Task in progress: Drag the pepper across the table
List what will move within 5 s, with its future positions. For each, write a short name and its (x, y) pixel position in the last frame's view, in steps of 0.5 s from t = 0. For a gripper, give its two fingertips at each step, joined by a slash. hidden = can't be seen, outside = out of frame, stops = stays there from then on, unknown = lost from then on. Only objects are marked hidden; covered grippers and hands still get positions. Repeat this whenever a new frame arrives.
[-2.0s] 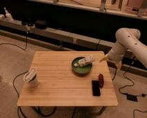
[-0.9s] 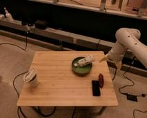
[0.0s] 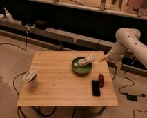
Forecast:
robot's right gripper: (117, 72)/(101, 64) (117, 72)/(101, 64) (116, 74)/(100, 68) (114, 72)/(99, 67) (112, 74)/(97, 71) (109, 76)/(94, 73) (105, 77)/(91, 74) (101, 79)/(90, 76) (97, 78)/(91, 77) (102, 77)/(92, 74) (108, 77)/(98, 75)

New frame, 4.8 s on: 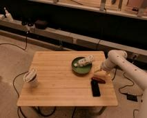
robot's right gripper: (106, 76)/(95, 73) (110, 79)/(99, 77) (108, 76)/(98, 78) (104, 73)/(96, 77) (104, 74)/(98, 81) (105, 74)/(101, 82) (102, 73)/(99, 83) (101, 75)/(99, 85) (100, 77)/(98, 85) (99, 78)/(96, 85) (98, 79)/(96, 83)

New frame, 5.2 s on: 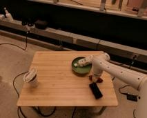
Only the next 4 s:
red pepper: (96, 79) (91, 78) (85, 77) (78, 77) (72, 77) (66, 78) (61, 80) (56, 82) (54, 84)
robot's right gripper: (97, 79)/(95, 83) (91, 77)/(90, 82) (86, 77)/(85, 81) (78, 77)/(78, 81) (72, 77)/(71, 82) (67, 78)/(66, 82) (62, 79)/(62, 83) (57, 82)/(57, 86) (54, 85)/(54, 90)

